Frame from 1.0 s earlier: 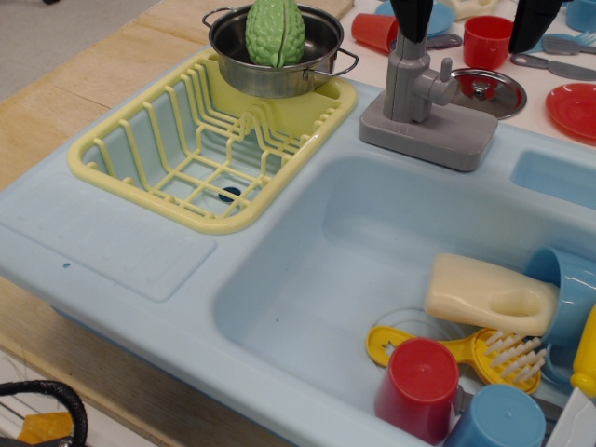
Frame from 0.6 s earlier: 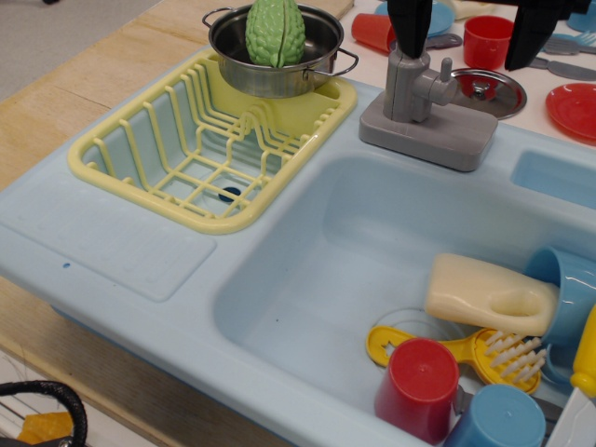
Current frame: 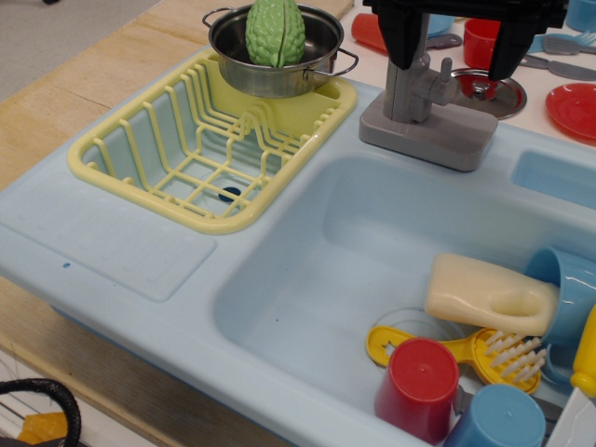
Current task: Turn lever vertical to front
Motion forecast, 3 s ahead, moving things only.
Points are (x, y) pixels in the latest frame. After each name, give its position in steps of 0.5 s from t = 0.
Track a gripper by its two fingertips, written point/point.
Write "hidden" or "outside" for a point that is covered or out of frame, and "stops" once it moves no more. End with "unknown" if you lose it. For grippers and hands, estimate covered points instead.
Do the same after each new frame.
black robot gripper: (402, 68)/(497, 80) (396, 87)/(478, 98) (423, 86)/(460, 91) (433, 88)/(451, 91) (416, 121)/(434, 123) (395, 161)/(412, 162) (375, 200)/(391, 201)

